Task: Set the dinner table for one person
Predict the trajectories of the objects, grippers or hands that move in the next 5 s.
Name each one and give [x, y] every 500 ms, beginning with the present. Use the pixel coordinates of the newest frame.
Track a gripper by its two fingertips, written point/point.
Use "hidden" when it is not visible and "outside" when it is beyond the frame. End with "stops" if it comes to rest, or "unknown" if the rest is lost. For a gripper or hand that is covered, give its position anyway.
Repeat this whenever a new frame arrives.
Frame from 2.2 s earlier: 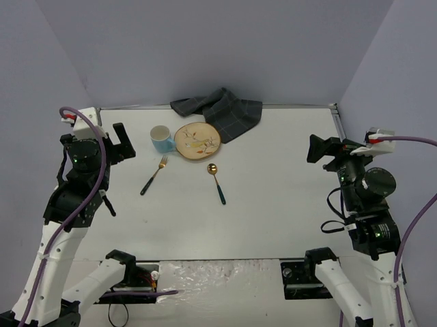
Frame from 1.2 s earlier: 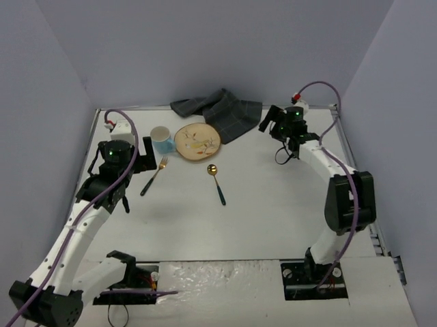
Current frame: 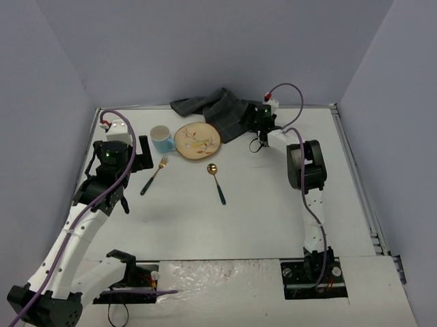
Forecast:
dark checked cloth placemat: [220, 114] [225, 116] [252, 125] [283, 136] [283, 136] [283, 136] [284, 137] [284, 141] [269, 157] [273, 170] [272, 168]
robot's left gripper: [119, 155]/[147, 152] [120, 155]/[147, 152] [126, 156]/[153, 154] [146, 149]/[171, 149] [145, 154]/[170, 154] [143, 154]/[169, 155] [143, 154]/[168, 155] [143, 154]/[168, 155] [146, 156]/[171, 157] [157, 152]/[181, 153] [159, 154]/[183, 157]
robot's right gripper: [241, 118]/[255, 124] [250, 121]/[250, 121] [295, 130]/[295, 130] [303, 149]/[318, 157] [251, 122]/[268, 118] [245, 137]/[258, 131] [252, 134]/[254, 133] [261, 130]/[261, 130] [252, 181]/[252, 181] [261, 167]/[279, 168] [274, 158]/[292, 163]

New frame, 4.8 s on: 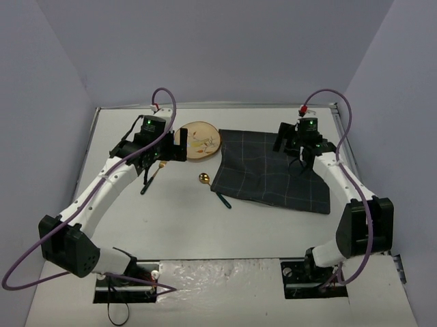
dark checked cloth placemat: [273, 170] [270, 167] [276, 156] [279, 150] [279, 149] [278, 146] [278, 144] [282, 143] [283, 144] stops
robot's left gripper: [162, 151]/[186, 153] [154, 155]/[179, 158] [150, 153]/[175, 157] stops
robot's right gripper: [275, 147]/[294, 152] [275, 148]/[293, 153] [279, 131]/[296, 131] [281, 126]/[301, 126] [280, 154]/[300, 158] [280, 148]/[300, 151] [281, 143]/[301, 146] [286, 141]/[305, 147] [285, 141]/[304, 147] [284, 143]/[303, 150] [278, 130]/[299, 136]

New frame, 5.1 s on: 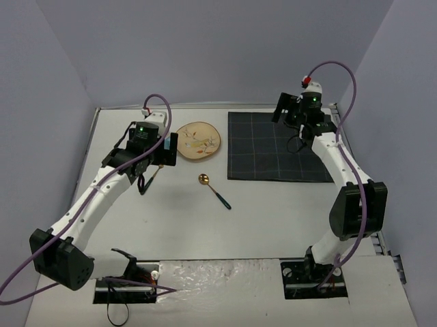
beige bird-patterned plate: [197, 141] [197, 141] [197, 141] [196, 140] [195, 139] [202, 139] [223, 134] [259, 127] [288, 131] [285, 139] [287, 141]
robot's left gripper: [148, 152]/[173, 155] [133, 153]/[160, 154] [117, 161]/[144, 158] stops
robot's right gripper: [274, 115]/[295, 120] [242, 132]/[259, 139] [211, 146]/[225, 155] [203, 141]/[214, 151] [208, 147]/[209, 148] [212, 148]/[213, 148] [239, 142]/[239, 142] [282, 136]/[282, 136] [300, 144]/[300, 144] [297, 152]/[297, 152] [301, 153]/[301, 153]

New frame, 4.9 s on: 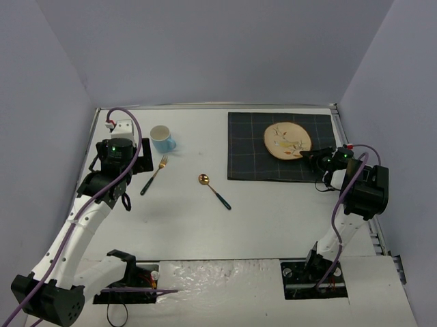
light blue mug: [162, 139] [162, 139] [162, 139] [162, 139] [162, 139] [162, 139] [162, 139] [161, 138] [175, 137] [193, 135] [197, 140]
robot's left gripper: [119, 160]/[146, 157] [119, 160]/[146, 158] [120, 160]/[147, 158] [127, 163]/[153, 160] [130, 135]/[152, 127] [140, 140]/[157, 137] [149, 137]/[156, 136] [153, 136]/[153, 136] [170, 133]/[170, 133] [184, 133]/[185, 133] [189, 138]/[189, 138]
robot's right gripper: [300, 152]/[300, 153] [300, 156]/[300, 156] [301, 146]/[306, 159] [304, 133]/[320, 146] [262, 134]/[283, 135] [254, 144]/[277, 141] [251, 150]/[273, 145] [248, 152]/[270, 146] [219, 158]/[238, 145] [205, 156]/[219, 144] [203, 154]/[212, 146]

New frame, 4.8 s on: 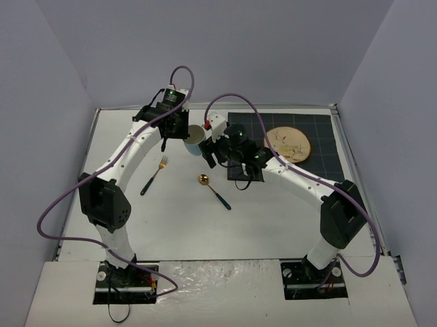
light blue mug: [196, 140] [197, 141] [198, 142] [212, 150] [256, 132] [294, 123] [322, 116] [326, 115] [324, 116] [324, 116] hidden
robot's left gripper: [187, 136]/[187, 136] [189, 138]/[189, 138] [189, 139]/[189, 139] [180, 133]/[196, 134] [142, 138]/[167, 135] [129, 150]/[154, 147] [123, 152]/[147, 147] [123, 151]/[148, 146] [125, 151]/[149, 147] [126, 152]/[150, 148] [129, 153]/[152, 148]
robot's right gripper: [203, 155]/[215, 144] [204, 153]/[211, 148] [204, 152]/[205, 151] [215, 164]/[216, 163] [257, 142]/[259, 141] [303, 124]/[304, 124] [322, 125]/[323, 125] [326, 121]/[327, 121] [323, 123]/[325, 123] [316, 125]/[333, 125] [307, 116]/[328, 117]

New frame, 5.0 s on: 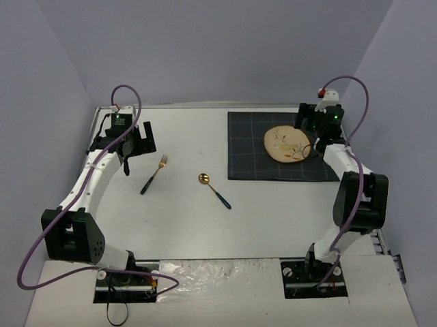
gold spoon with green handle: [214, 191] [214, 191] [214, 191] [217, 188] [262, 163] [306, 146] [325, 149] [330, 151] [327, 154] [326, 155] hidden
robot's left gripper: [129, 153]/[153, 148] [128, 154]/[152, 149] [127, 157]/[152, 152] [127, 157]/[151, 152] [128, 157]/[152, 152] [131, 158]/[155, 153] [133, 159]/[157, 155] stops
robot's right gripper: [296, 117]/[318, 117] [219, 171]/[234, 161] [212, 203]/[221, 195] [218, 197]/[219, 196] [258, 156]/[259, 155] [311, 155]/[313, 155] [324, 154]/[325, 154] [330, 155]/[331, 155] [328, 159]/[329, 158] [325, 158]/[338, 156] [297, 121]/[317, 121]

